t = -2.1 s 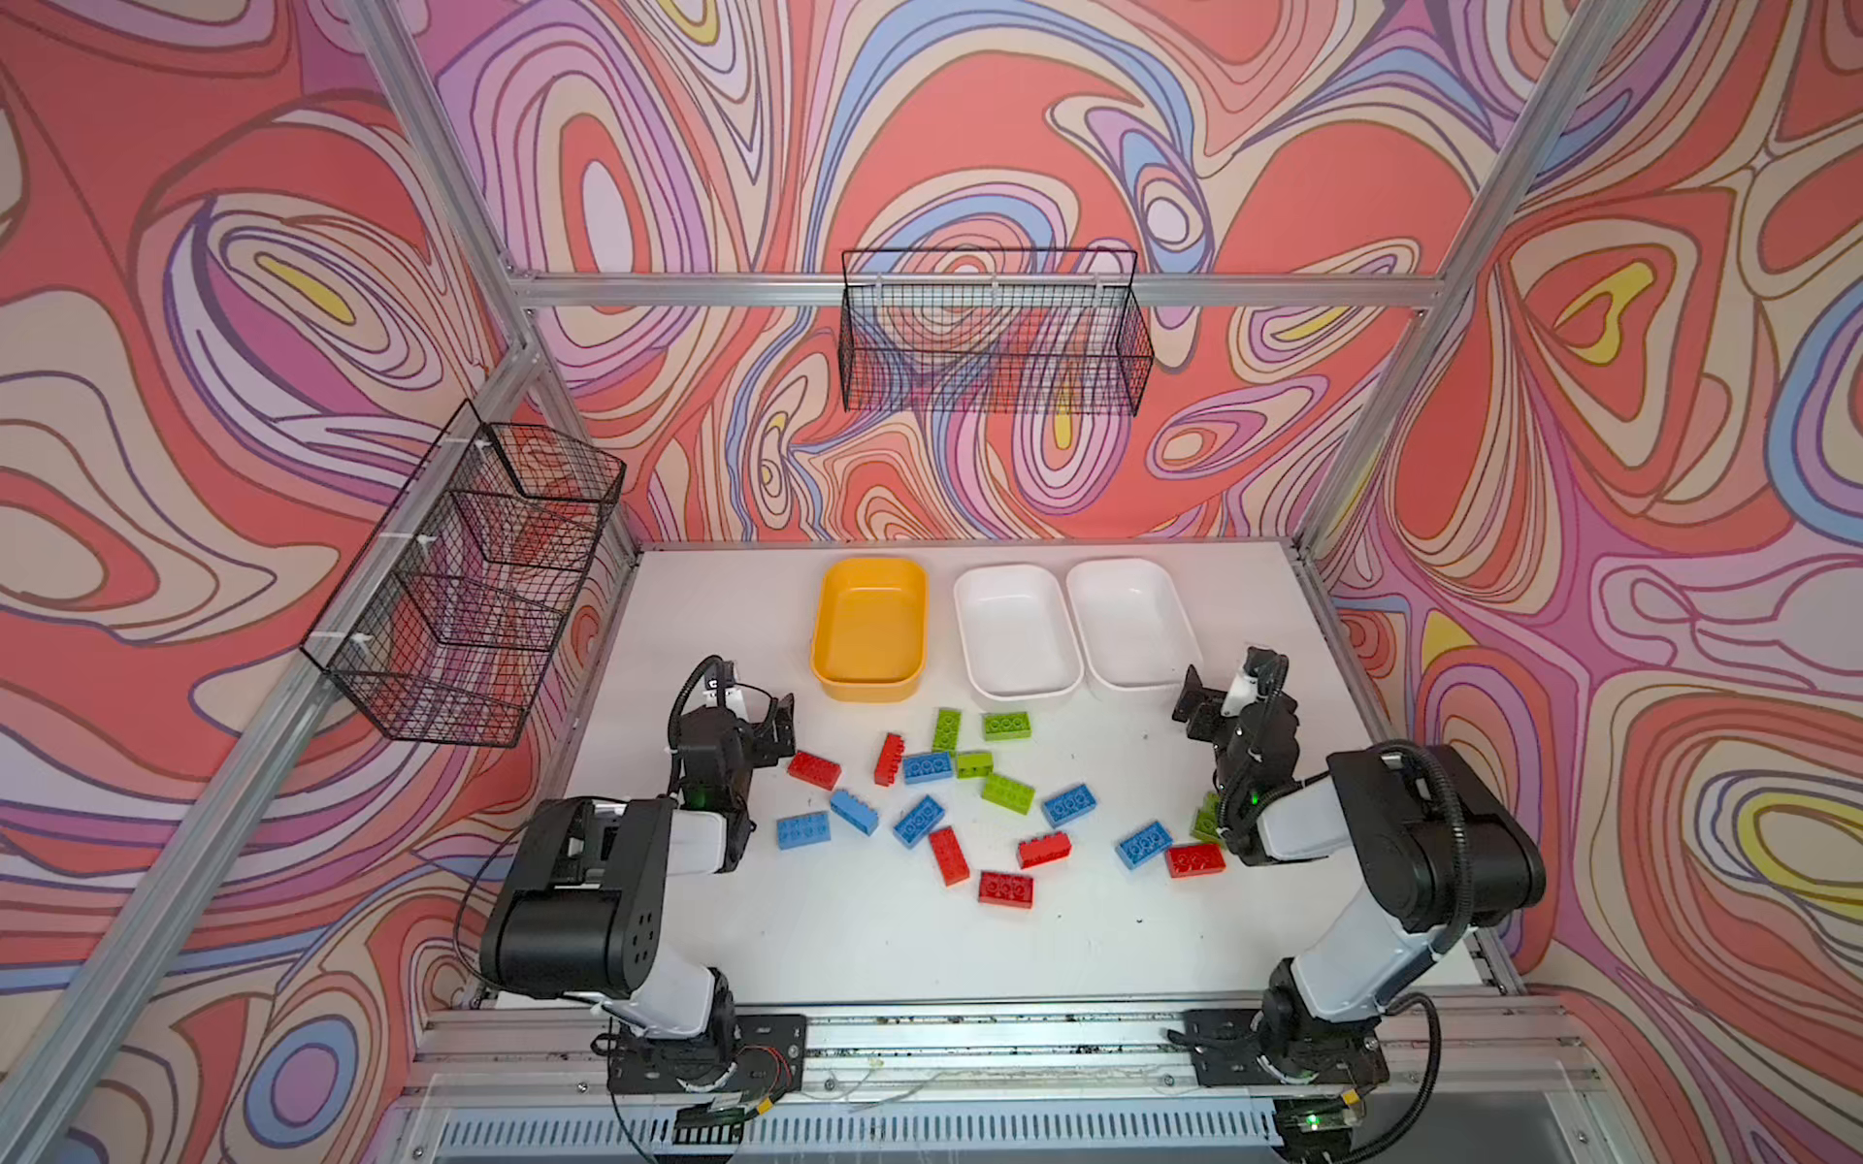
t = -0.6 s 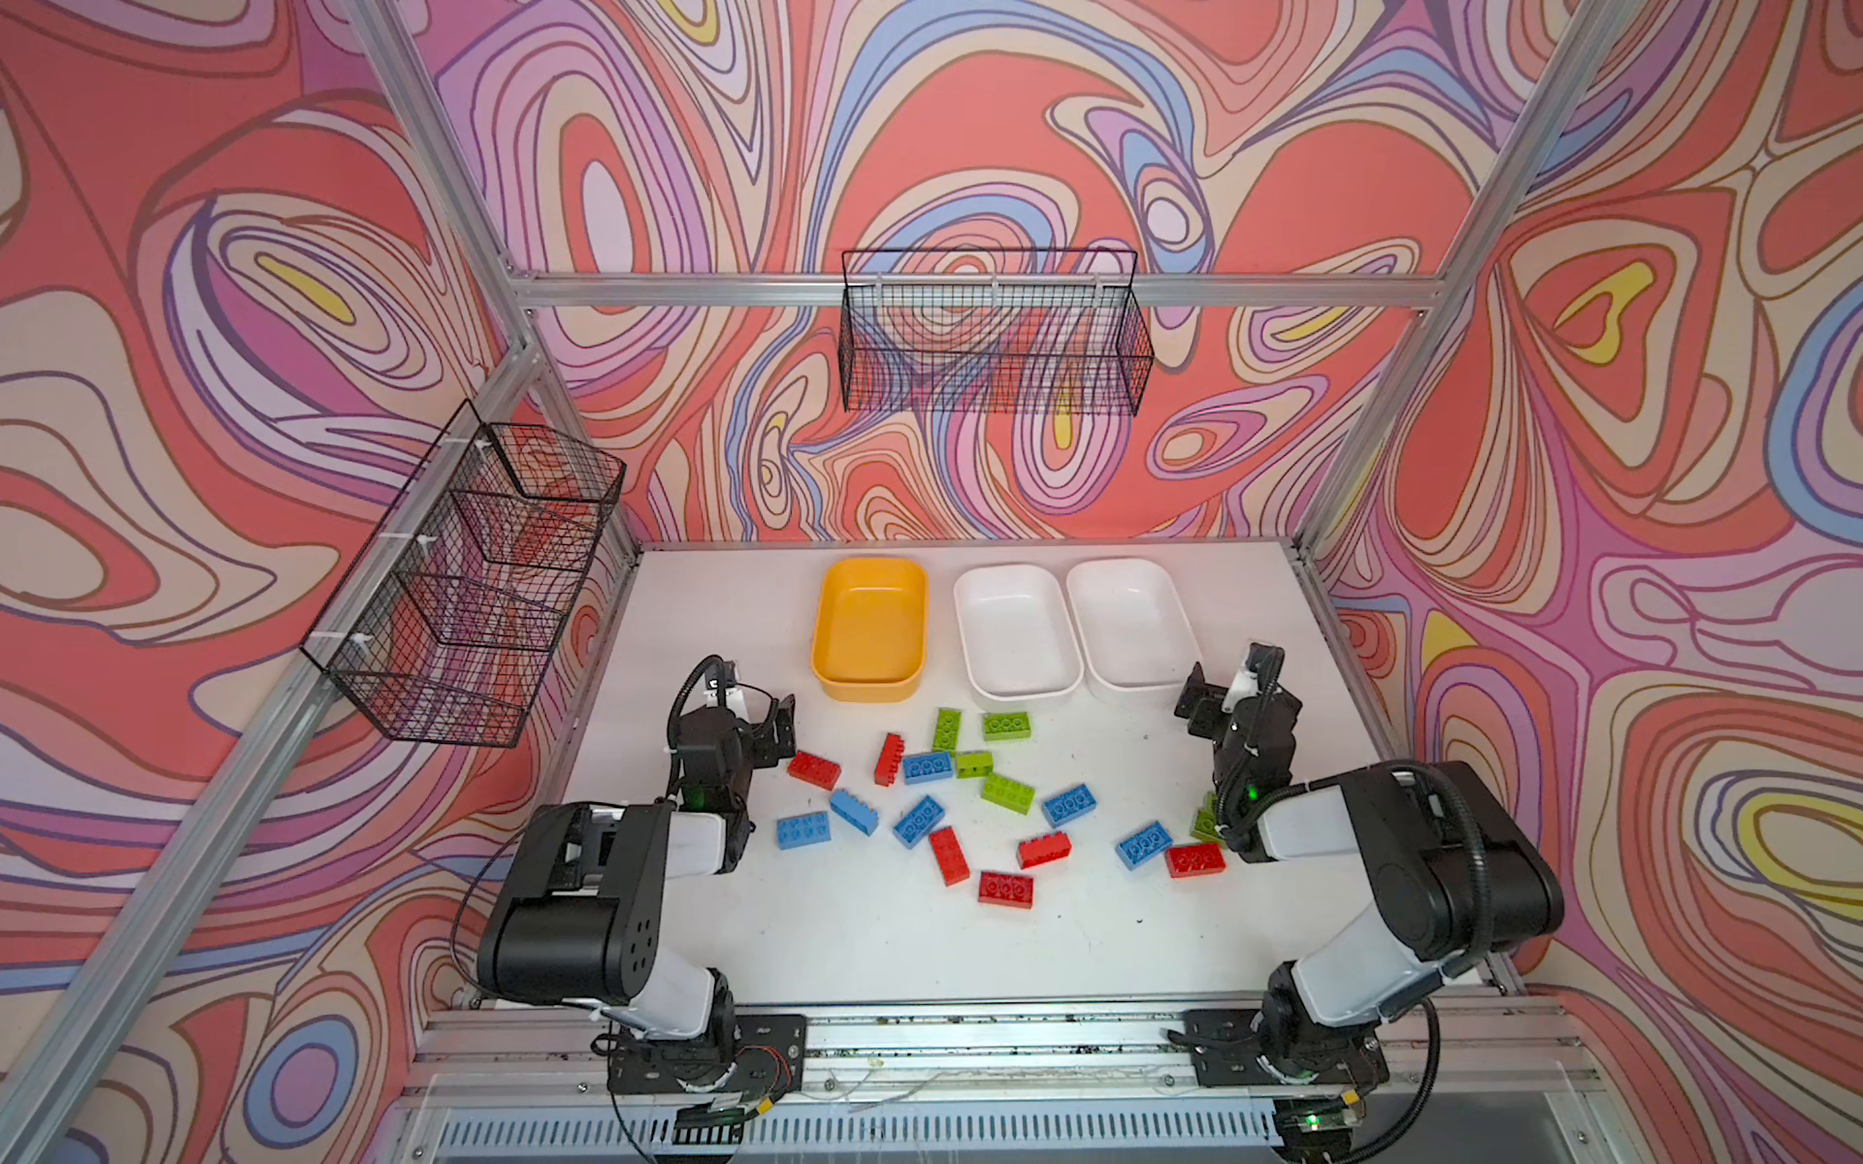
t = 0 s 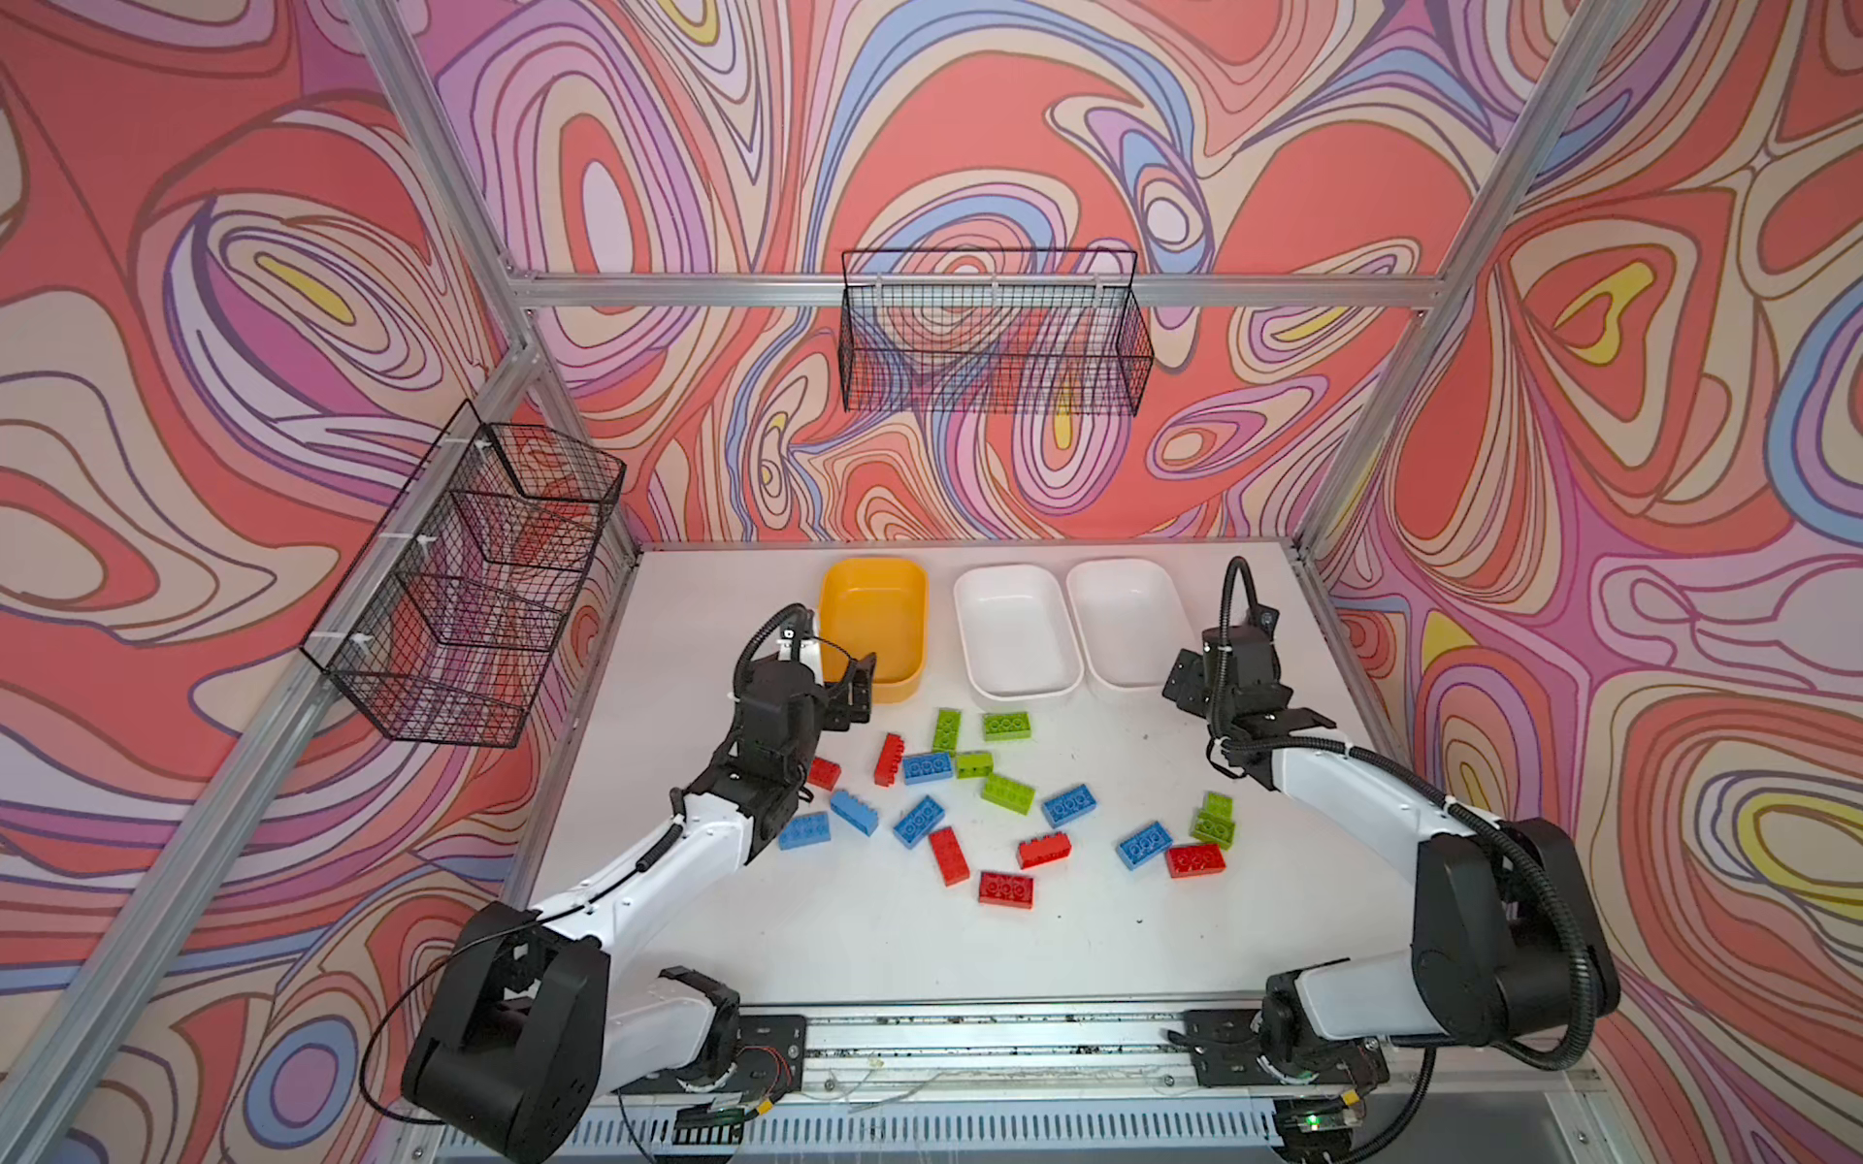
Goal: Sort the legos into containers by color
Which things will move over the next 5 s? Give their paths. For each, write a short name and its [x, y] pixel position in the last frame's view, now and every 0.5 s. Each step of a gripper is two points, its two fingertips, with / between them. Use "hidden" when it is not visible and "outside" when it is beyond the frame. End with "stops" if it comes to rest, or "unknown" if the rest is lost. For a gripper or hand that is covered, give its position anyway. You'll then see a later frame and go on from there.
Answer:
small green lego brick: [1217, 806] [1217, 806] hidden hidden hidden hidden hidden hidden [1106, 620] stops
left gripper: [818, 658]/[870, 658] [1013, 739]/[1057, 774] [1023, 749]/[1066, 781] [1015, 753]/[1059, 787] [1005, 754]/[1049, 789] [996, 747]/[1040, 780] [987, 732]/[1032, 762] [980, 736]/[1026, 763] [979, 762]/[1023, 793] [988, 777]/[1032, 811] [988, 778]/[1031, 813]
right gripper: [1173, 672]/[1217, 681] [1182, 742]/[1220, 757] [1179, 783]/[1220, 798] [1184, 799]/[1220, 808] [1185, 788]/[1215, 797] [1152, 703]/[1179, 712] [1104, 615]/[1136, 625] [1111, 636]/[1152, 648] [1159, 713]/[1200, 726] [1176, 800]/[1216, 817] [1181, 820]/[1215, 833]

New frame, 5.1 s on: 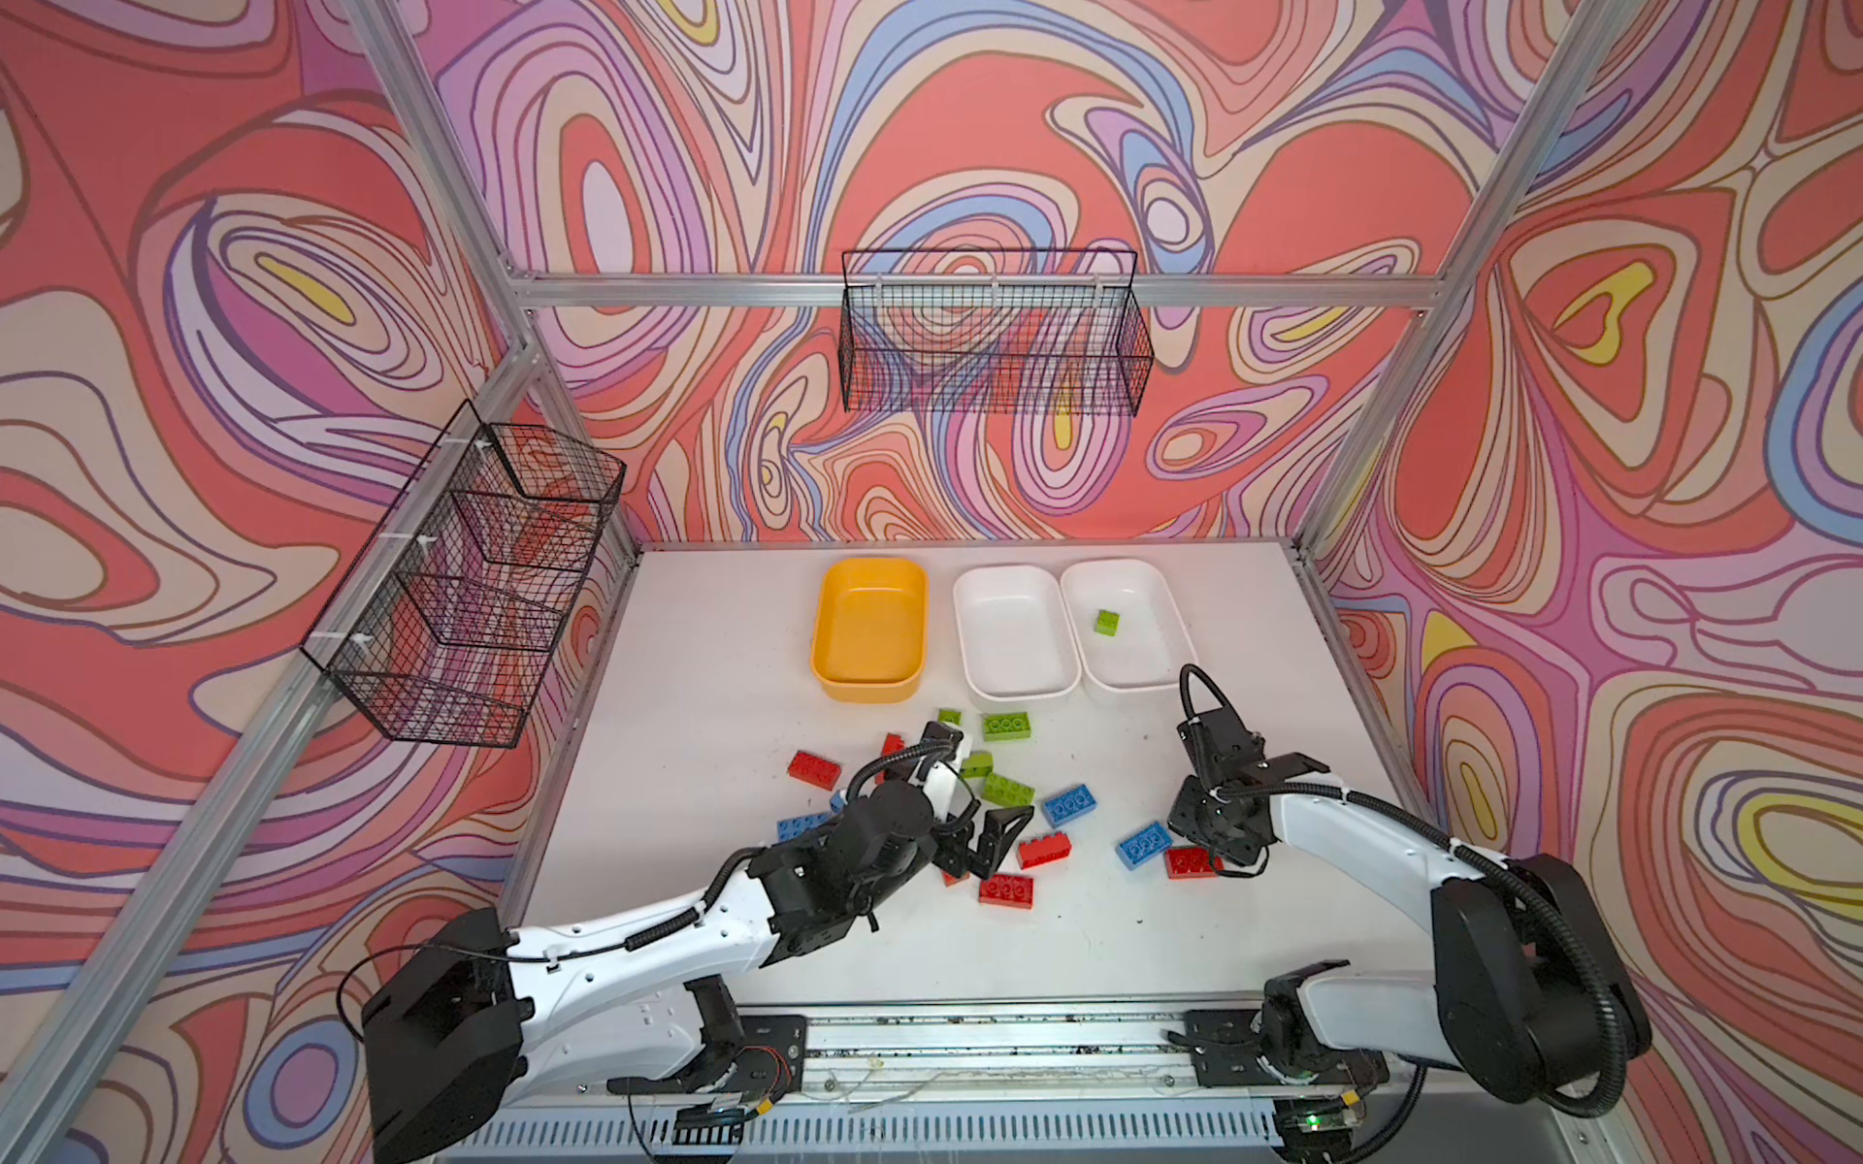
left gripper: [987, 777]/[1030, 812] [1000, 760]/[1044, 793] [1004, 742]/[1048, 774] [969, 734]/[1015, 759] [909, 775]/[956, 797] [883, 790]/[929, 813] [873, 790]/[920, 813] [879, 798]/[922, 826] [888, 806]/[929, 838] [905, 793]/[947, 823] [949, 755]/[991, 782]
right gripper: [1182, 821]/[1214, 832] [1138, 708]/[1169, 718] [1105, 627]/[1135, 636] [1091, 626]/[1129, 635] [1016, 701]/[1057, 706] [971, 721]/[1013, 726] [967, 711]/[1010, 717] [978, 724]/[1016, 729] [984, 733]/[1016, 735] [997, 713]/[1026, 714] [1050, 654]/[1079, 659]

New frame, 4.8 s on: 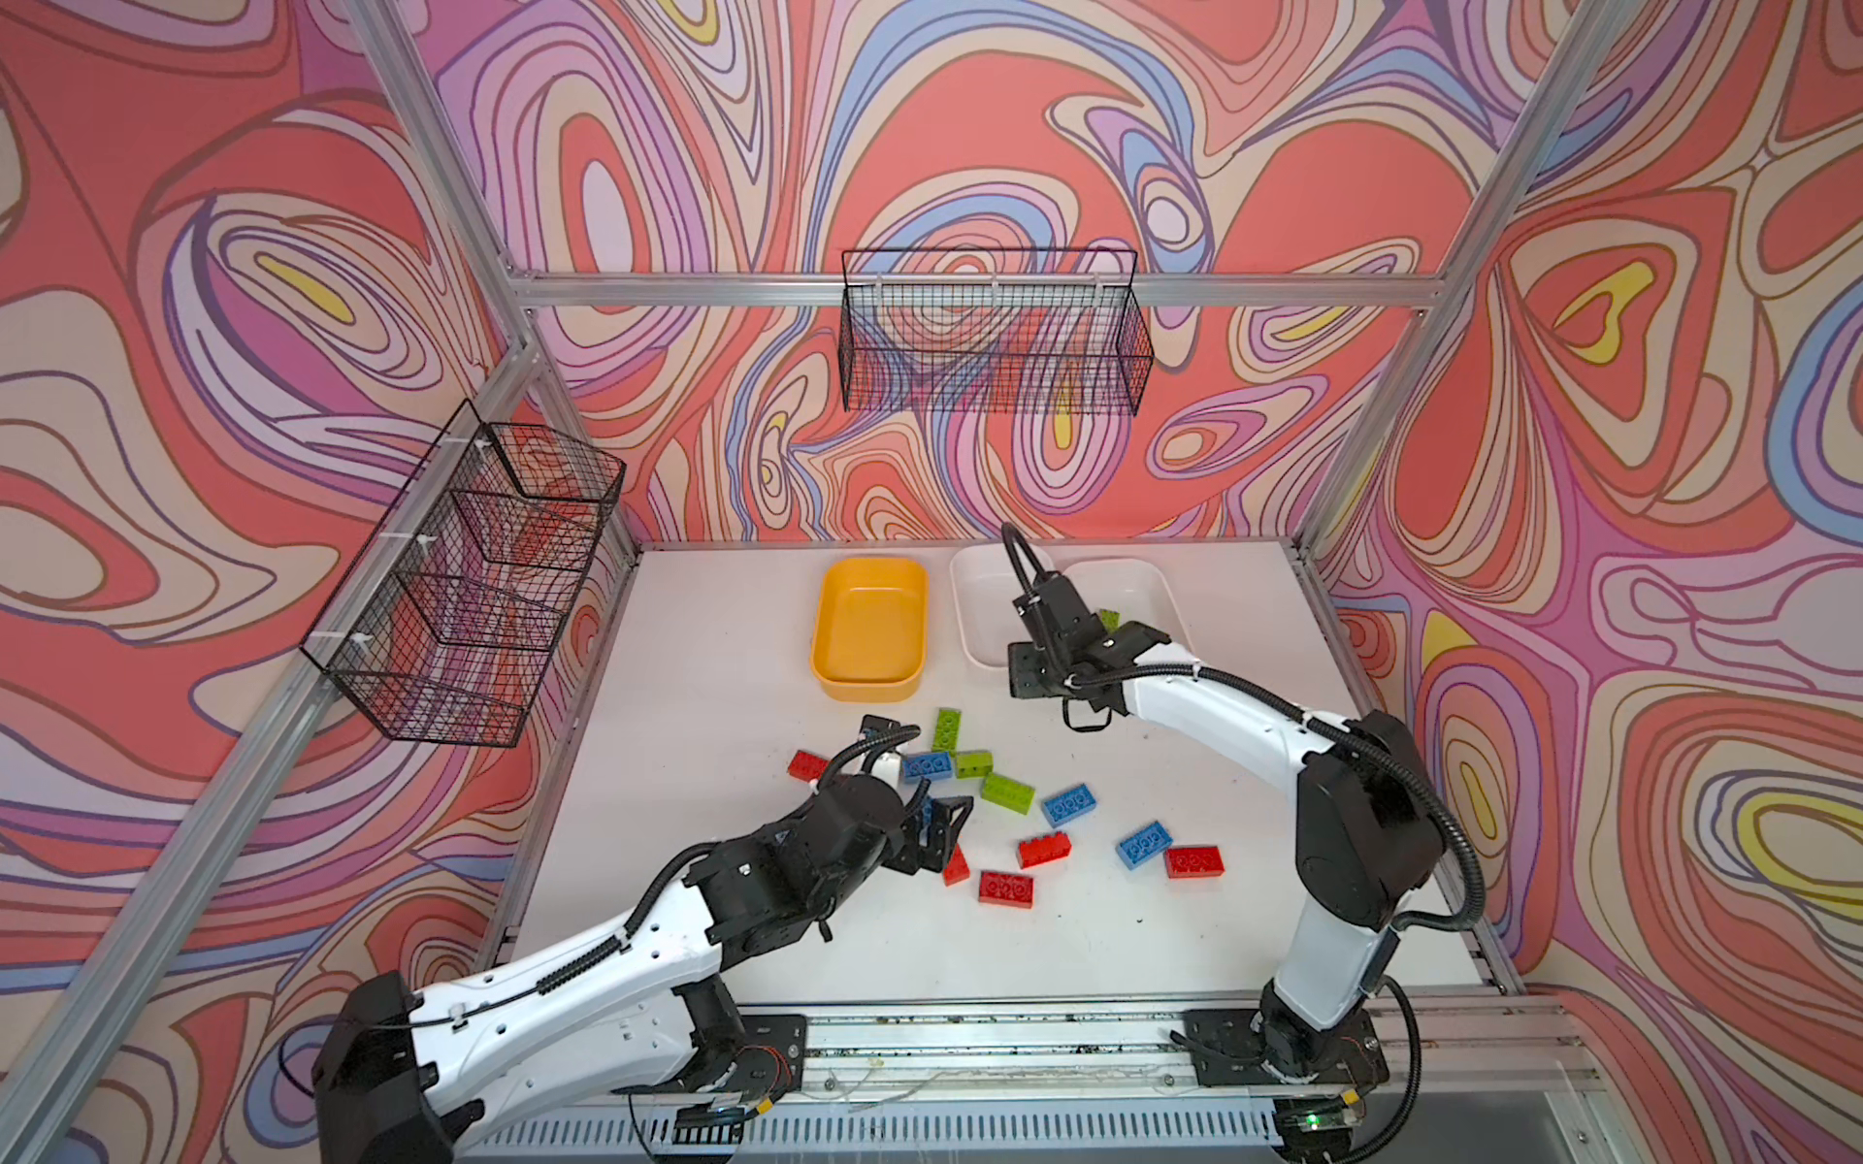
green lego brick: [946, 727] hidden [946, 727] [946, 727] hidden hidden hidden hidden hidden [1097, 629] hidden
left gripper: [931, 774]/[975, 800] [975, 727]/[1016, 754] [940, 720]/[981, 745] [900, 749]/[941, 772] [871, 785]/[910, 808] [862, 797]/[899, 821] [872, 791]/[909, 815] [909, 767]/[944, 793] [956, 731]/[992, 757] [963, 720]/[1000, 749] [920, 762]/[955, 789]
right gripper: [1013, 678]/[1042, 681] [1106, 617]/[1135, 626] [1085, 607]/[1124, 616] [1045, 631]/[1085, 638] [955, 706]/[996, 707] [923, 730]/[959, 730] [944, 710]/[973, 711] [1014, 620]/[1043, 626] [1087, 609]/[1118, 617] [1078, 611]/[1118, 620] [1039, 652]/[1080, 655]

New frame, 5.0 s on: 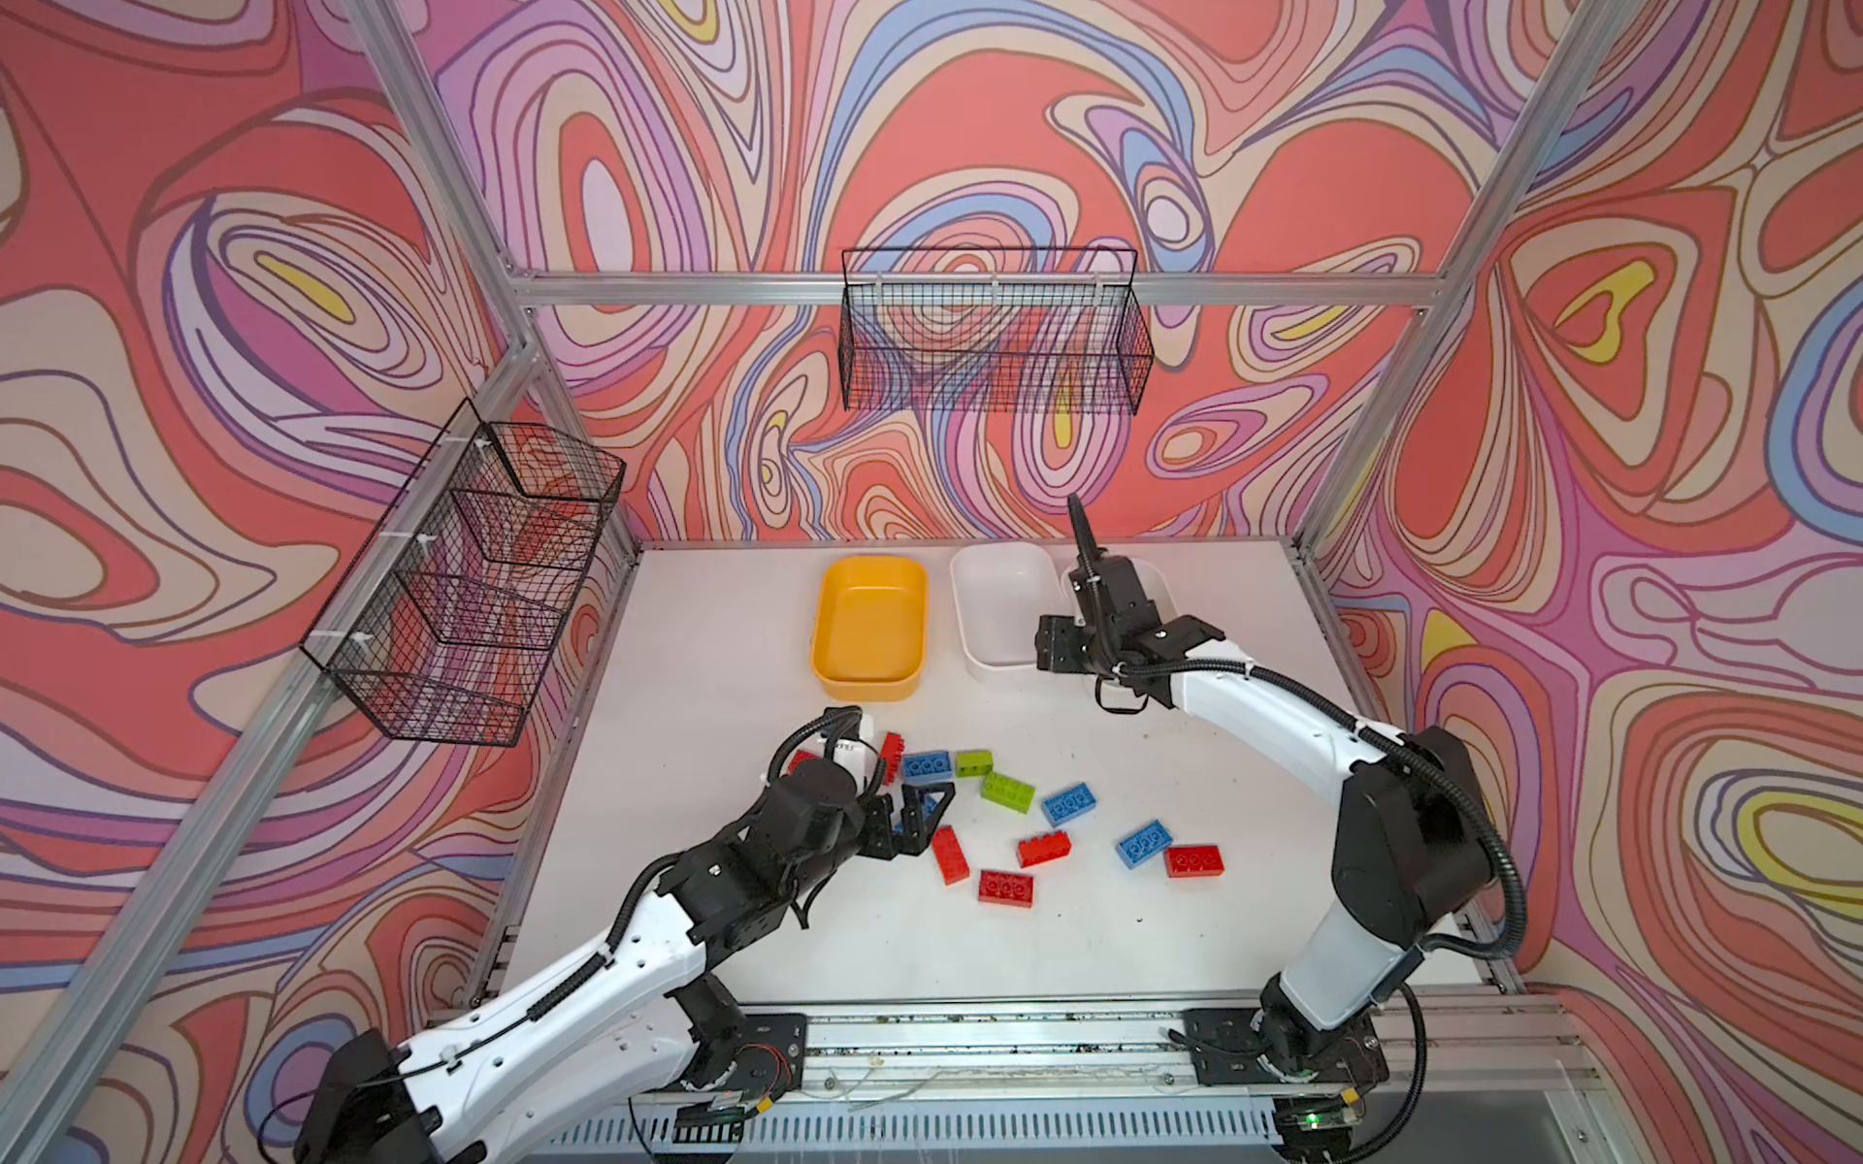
green lego brick: [1007, 792] [1007, 792] [1007, 792] hidden hidden hidden hidden hidden [1118, 614] stops
left gripper: [920, 762]/[955, 789] [881, 792]/[918, 816] [870, 801]/[908, 824] [870, 804]/[908, 827] [868, 806]/[906, 830] [883, 805]/[918, 828] [941, 747]/[976, 773] [947, 737]/[982, 763] [916, 768]/[951, 794] [887, 797]/[923, 822] [876, 807]/[913, 831]
right gripper: [1039, 652]/[1080, 655] [998, 753]/[1039, 751] [984, 793]/[1024, 787] [985, 805]/[1021, 797] [991, 800]/[1020, 791] [1013, 743]/[1042, 740] [1097, 625]/[1127, 634] [1093, 615]/[1129, 623] [1037, 661]/[1077, 666] [986, 723]/[1026, 723] [963, 754]/[1001, 752]

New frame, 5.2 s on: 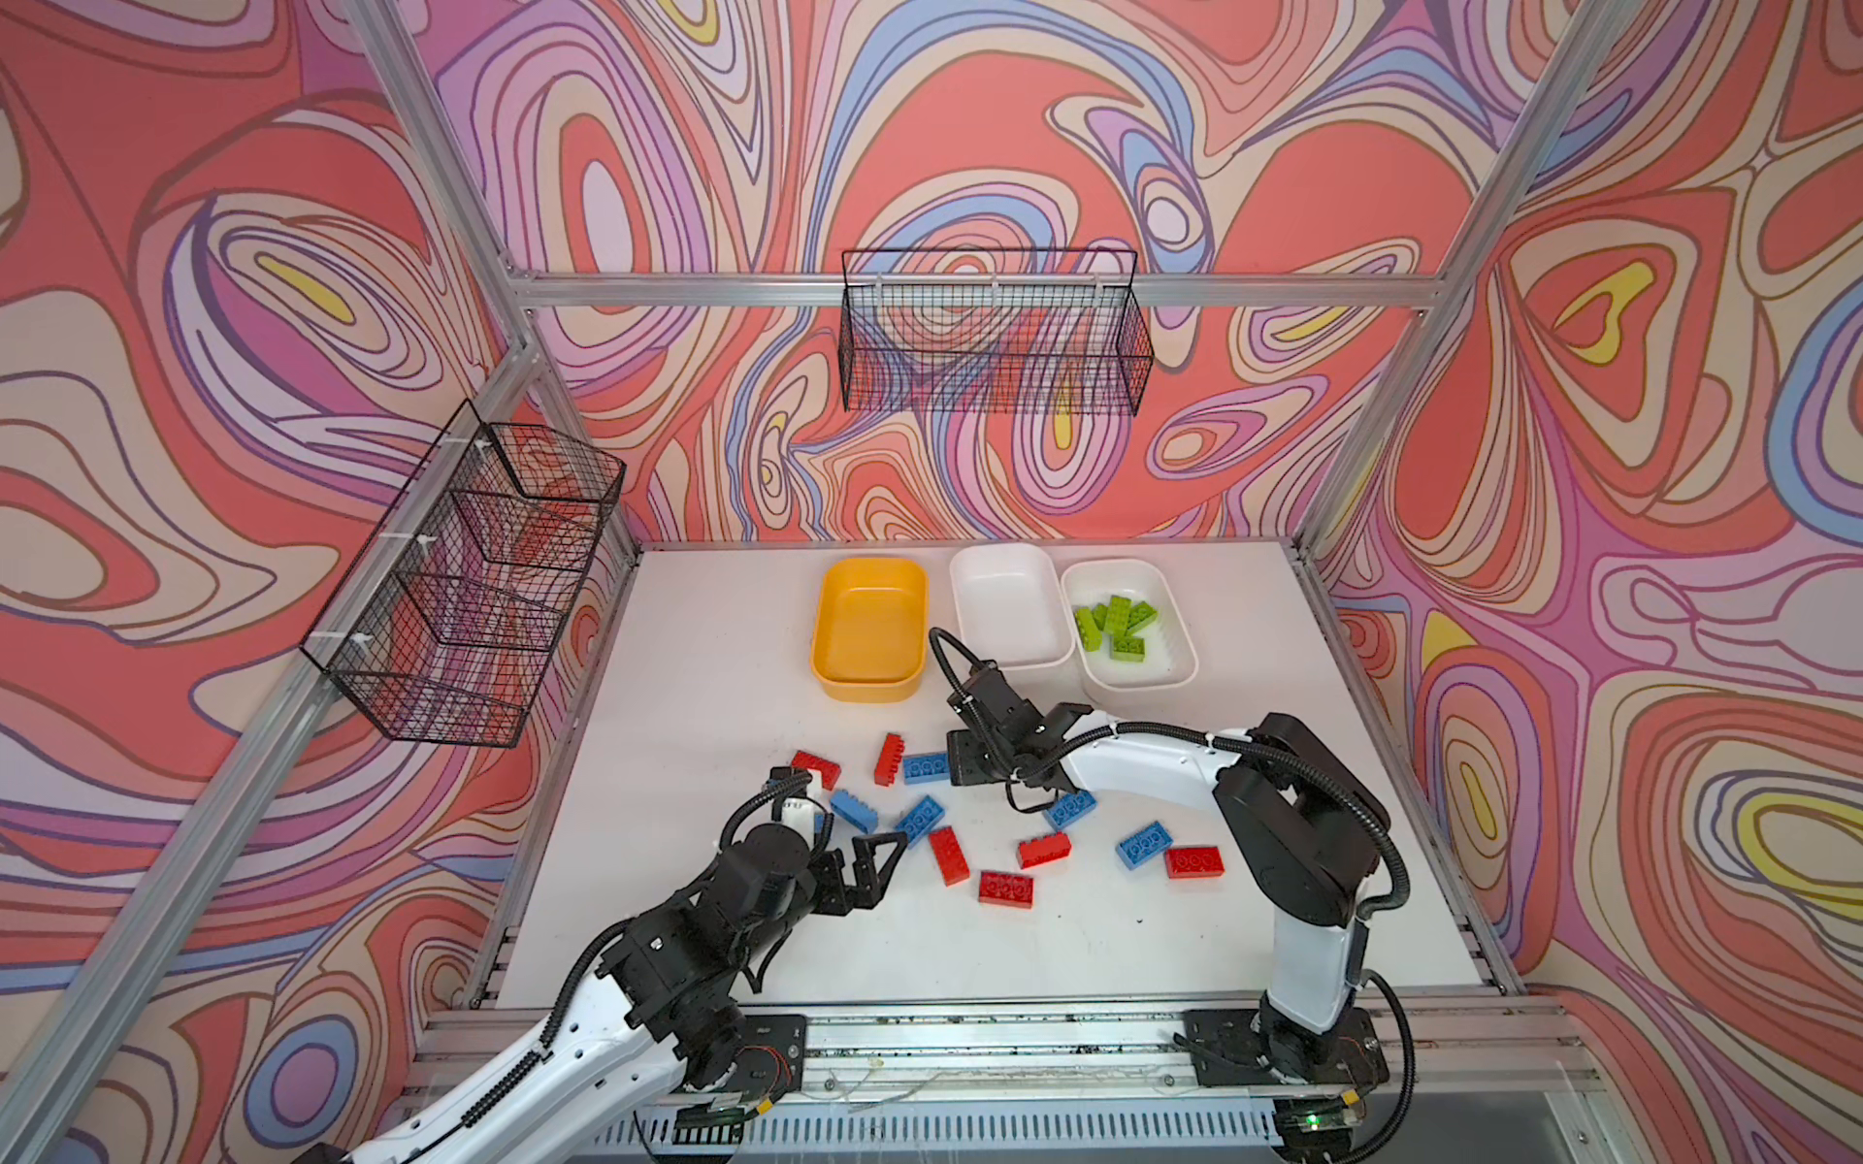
left gripper: [870, 812]/[908, 835] [873, 812]/[909, 836] [891, 802]/[926, 828] [924, 754]/[959, 780] [927, 735]/[962, 761] [914, 760]/[949, 786] [899, 793]/[934, 819] stops
right gripper: [952, 768]/[990, 765] [968, 759]/[997, 757] [1042, 686]/[1071, 689] [1097, 624]/[1128, 632] [1105, 615]/[1143, 624] [1077, 691]/[1118, 696] [1043, 786]/[1083, 785] [1044, 805]/[1085, 802] [1040, 818]/[1081, 811] [1035, 822]/[1072, 813] [1035, 816]/[1067, 807]

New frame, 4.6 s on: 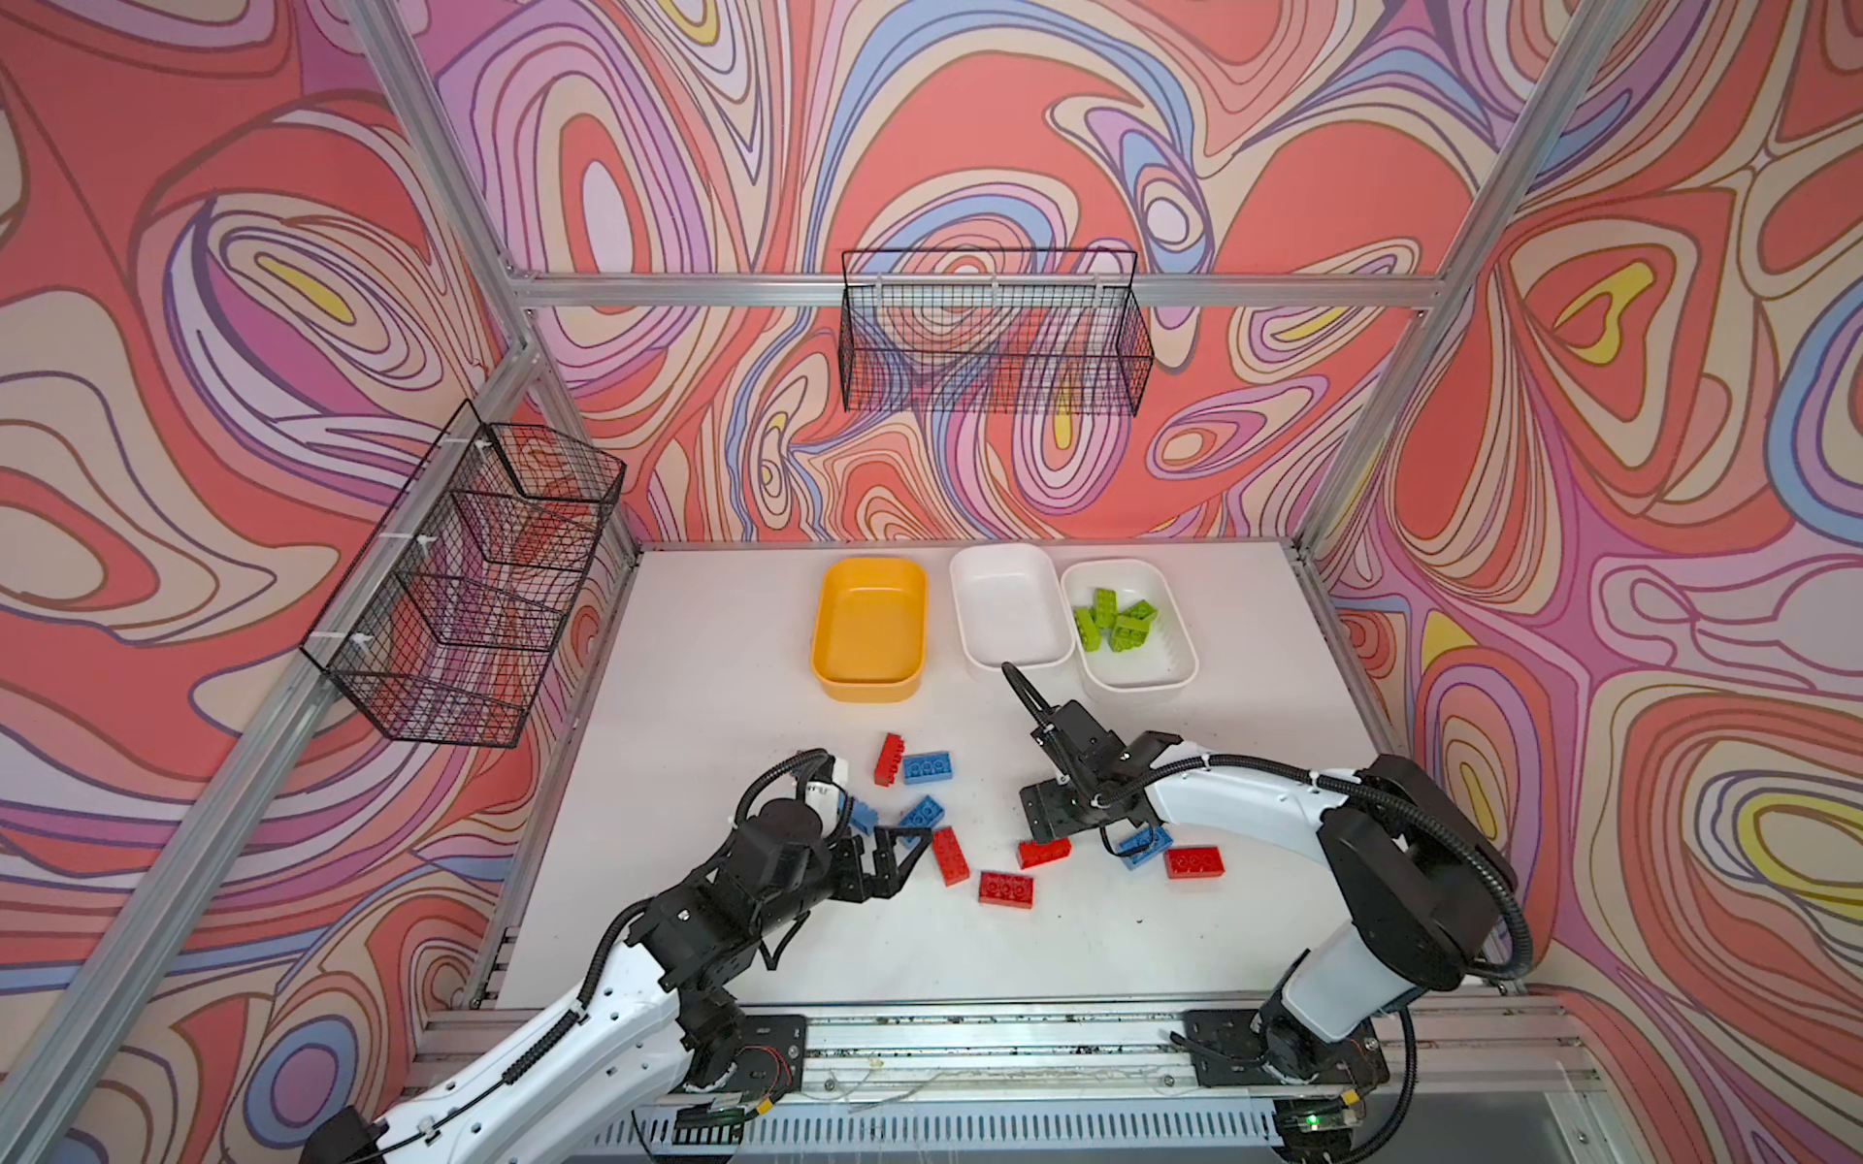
left gripper: [899, 806]/[934, 832] [899, 806]/[934, 832] [913, 786]/[948, 814] [936, 758]/[971, 787] [944, 739]/[979, 766] [945, 750]/[980, 779] [960, 817]/[1000, 850] [950, 830]/[990, 863] [937, 833]/[977, 865] [926, 838]/[967, 870] [921, 836]/[962, 868]
right gripper: [1033, 821]/[1068, 812] [1036, 814]/[1066, 806] [1016, 730]/[1045, 727] [993, 633]/[1022, 635] [978, 605]/[1016, 607] [1003, 619]/[1044, 622] [1080, 776]/[1121, 777] [1100, 824]/[1140, 826] [1096, 840]/[1137, 842] [1089, 858]/[1129, 858] [1091, 854]/[1125, 851]

